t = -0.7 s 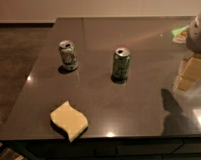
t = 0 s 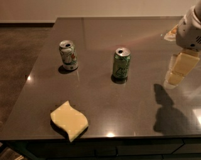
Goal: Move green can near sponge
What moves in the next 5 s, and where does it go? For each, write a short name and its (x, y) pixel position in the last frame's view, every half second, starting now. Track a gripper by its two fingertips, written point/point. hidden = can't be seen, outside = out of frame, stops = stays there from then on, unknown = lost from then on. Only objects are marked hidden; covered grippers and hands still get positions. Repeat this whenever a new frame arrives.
green can: (121, 63) (121, 63) (121, 63) (121, 63) (121, 63) (121, 63) (121, 63) (120, 65) (115, 73) (110, 82) (106, 89)
robot gripper: (168, 87)/(165, 38) (150, 80)/(151, 37) (135, 75)/(139, 36) (125, 76)/(129, 39) (120, 75)/(124, 43) (118, 73)/(121, 47) (118, 67)/(121, 51) (117, 70)/(119, 53) (113, 79)/(113, 59) (109, 89)/(107, 66) (105, 96)/(102, 73)

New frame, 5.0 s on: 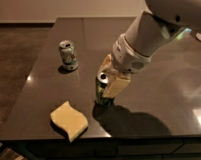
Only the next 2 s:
green can: (106, 89) (101, 93) (97, 96) (95, 98) (93, 98)
robot gripper: (105, 96)/(102, 73) (100, 101)/(97, 77) (96, 104)/(93, 80) (96, 110)/(90, 78) (102, 123)/(87, 67)

